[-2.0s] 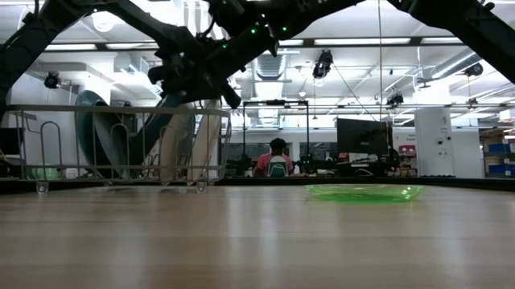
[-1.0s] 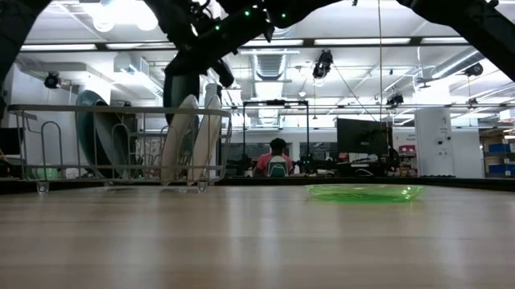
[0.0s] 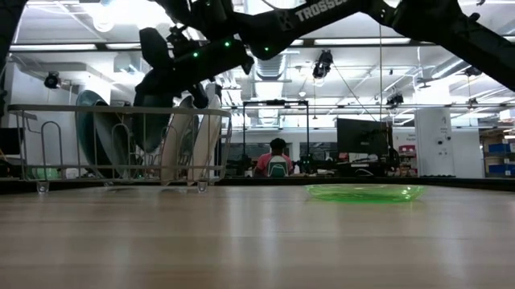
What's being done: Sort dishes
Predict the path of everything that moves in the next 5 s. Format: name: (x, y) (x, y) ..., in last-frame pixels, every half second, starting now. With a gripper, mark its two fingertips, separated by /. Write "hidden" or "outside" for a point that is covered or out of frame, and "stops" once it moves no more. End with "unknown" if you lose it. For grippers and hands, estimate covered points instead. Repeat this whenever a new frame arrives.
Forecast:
small dark teal plate: (152, 115) (155, 117) (159, 120) (160, 121) (154, 113) (148, 96) (141, 97) (141, 108) (143, 117) (150, 123) (152, 127)
robot's left gripper: (202, 29)/(202, 29) (204, 39)/(204, 39) (206, 44)/(206, 44) (206, 44)/(206, 44) (206, 44)/(206, 44) (208, 42)/(208, 42) (209, 31)/(209, 31) (208, 31)/(208, 31) (208, 32)/(208, 32) (207, 33)/(207, 33) (206, 36)/(206, 36)
robot's right gripper: (139, 87)/(139, 87) (141, 92)/(141, 92) (139, 95)/(148, 101) (137, 82)/(150, 91) (143, 82)/(144, 83) (134, 64)/(134, 64) (132, 75)/(132, 75) (133, 80)/(134, 81) (130, 75)/(137, 82) (143, 82)/(158, 90) (150, 84)/(169, 93)

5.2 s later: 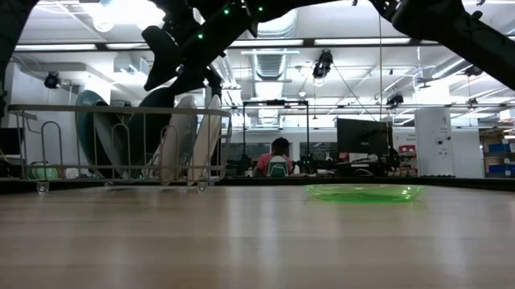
robot's left gripper: (206, 37)/(206, 37) (207, 42)/(207, 42) (207, 42)/(207, 42) (216, 6)/(216, 6) outside outside outside outside outside outside outside
robot's right gripper: (148, 87)/(167, 94) (146, 90)/(166, 96) (159, 78)/(179, 87) (218, 79)/(229, 84) (301, 30)/(309, 33) (321, 74)/(336, 85) (330, 152)/(340, 152) (346, 178)/(348, 175) (345, 181)/(346, 179) (336, 181)/(328, 177) (332, 184)/(326, 183)

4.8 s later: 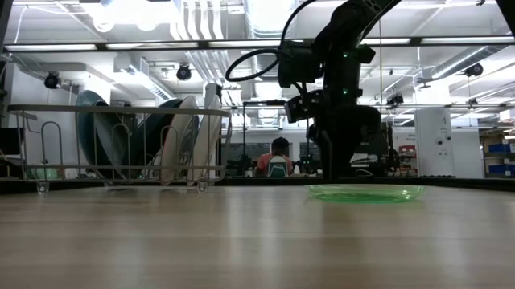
translucent green plate: (365, 193) (359, 193) (354, 193) (350, 193) (347, 193) (341, 190) (324, 173) (293, 129) (260, 78) (230, 43) (202, 33)
robot's left gripper: outside outside (214, 0)/(214, 0) (214, 1)/(214, 1) (215, 1)/(215, 1) (216, 0)/(216, 0) outside outside outside outside outside
robot's right gripper: (335, 181)/(327, 180) (330, 188)/(325, 186) (322, 188)/(322, 187) (331, 189)/(326, 187) (335, 196)/(330, 195) (324, 189)/(323, 189) (312, 156)/(312, 156) (293, 109)/(293, 109) (267, 61)/(267, 61) (239, 25)/(239, 25) outside

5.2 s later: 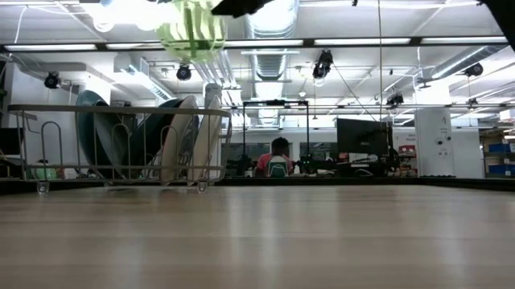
small dark teal plate: (154, 135) (154, 135) (154, 135) (154, 135) (155, 135) (154, 134) (154, 135) (155, 145) (156, 149) stops
translucent green plate: (192, 30) (175, 59) (163, 85) (167, 93) (164, 94) (157, 93) (155, 89) (154, 99) (154, 102) (158, 114) (162, 120)
robot's left gripper: outside outside (185, 10)/(185, 10) (185, 12)/(185, 12) (186, 13)/(186, 13) (187, 13)/(187, 13) (188, 12)/(188, 12) (188, 12)/(188, 12) (188, 14)/(188, 14) (190, 19)/(190, 19) (192, 24)/(192, 24)
robot's right gripper: (214, 10)/(214, 10) (201, 41)/(201, 41) (189, 68)/(189, 68) (187, 77)/(187, 77) (185, 80)/(185, 80) (179, 77)/(179, 77) (179, 74)/(179, 74) (177, 82)/(177, 82) (182, 87)/(182, 87) (182, 89)/(182, 88) (179, 91)/(184, 87)

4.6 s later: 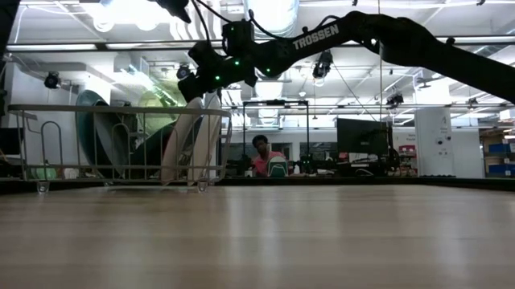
translucent green plate: (159, 117) (163, 121) (164, 127) (162, 133) (160, 141) (160, 145) stops
wire dish rack with plates: (120, 147) (120, 147) (124, 147) (130, 148) stops
robot's left gripper: (191, 21)/(191, 21) (192, 24)/(192, 24) (192, 25)/(192, 25) (191, 27)/(191, 27) (191, 27)/(191, 27) (191, 34)/(191, 34) (204, 13)/(204, 13) outside outside outside (130, 10)/(130, 10)
robot's right gripper: (181, 89)/(182, 88) (178, 91)/(184, 87) (182, 99)/(191, 92) (182, 88)/(191, 83) (179, 82)/(190, 80) (199, 59)/(207, 58) (210, 67)/(213, 71) (222, 3)/(219, 12) outside outside (405, 34)/(399, 35)

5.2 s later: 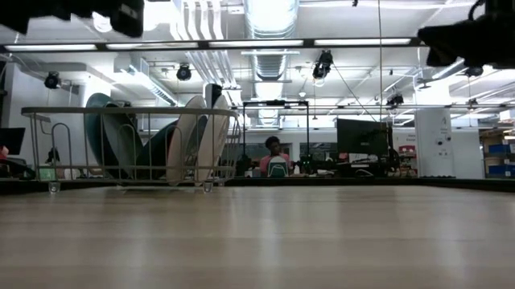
robot's left gripper: outside (146, 14)/(146, 14) (128, 24)/(128, 24) outside (136, 34)/(136, 34) (95, 59)/(95, 59) (106, 82)/(106, 82) (92, 76)/(92, 76) (85, 79)/(85, 79) (71, 90)/(71, 90) (58, 103)/(58, 103)
robot's right gripper: (421, 30)/(417, 31) (420, 52)/(417, 52) (419, 52)/(417, 53) (415, 60)/(413, 60) (415, 58)/(413, 58) (413, 56)/(411, 57) (406, 64)/(404, 64) stops

